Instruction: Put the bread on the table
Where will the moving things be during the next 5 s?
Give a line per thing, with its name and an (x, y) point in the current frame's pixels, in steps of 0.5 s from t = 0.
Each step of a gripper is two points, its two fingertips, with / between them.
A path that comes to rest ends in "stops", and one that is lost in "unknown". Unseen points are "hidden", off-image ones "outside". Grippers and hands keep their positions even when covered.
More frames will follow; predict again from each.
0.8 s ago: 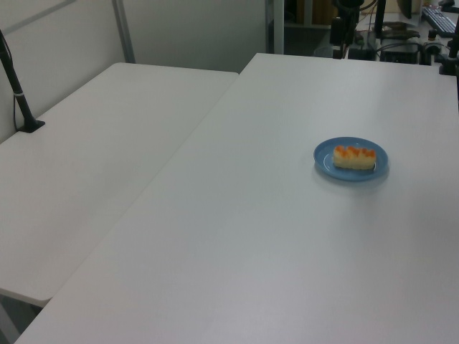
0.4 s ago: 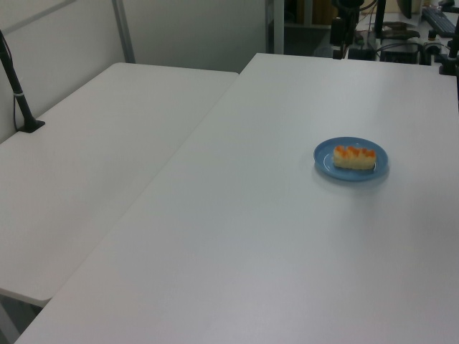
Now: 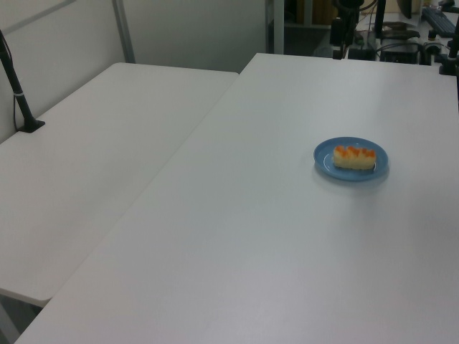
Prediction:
bread roll with orange top: (354, 158) (354, 158) (354, 158) (354, 158) (354, 158) (354, 158) (354, 158) (353, 151) (352, 150) (350, 202) (348, 218)
gripper: (348, 44)/(338, 59) (348, 44)/(338, 59) (350, 41)/(340, 55) (354, 44)/(344, 58) (360, 71)/(353, 86) (355, 116)/(354, 135) (354, 142)/(357, 159) (354, 153)/(355, 159) (354, 140)/(355, 145) (353, 198)/(353, 206) (348, 214)/(347, 234)

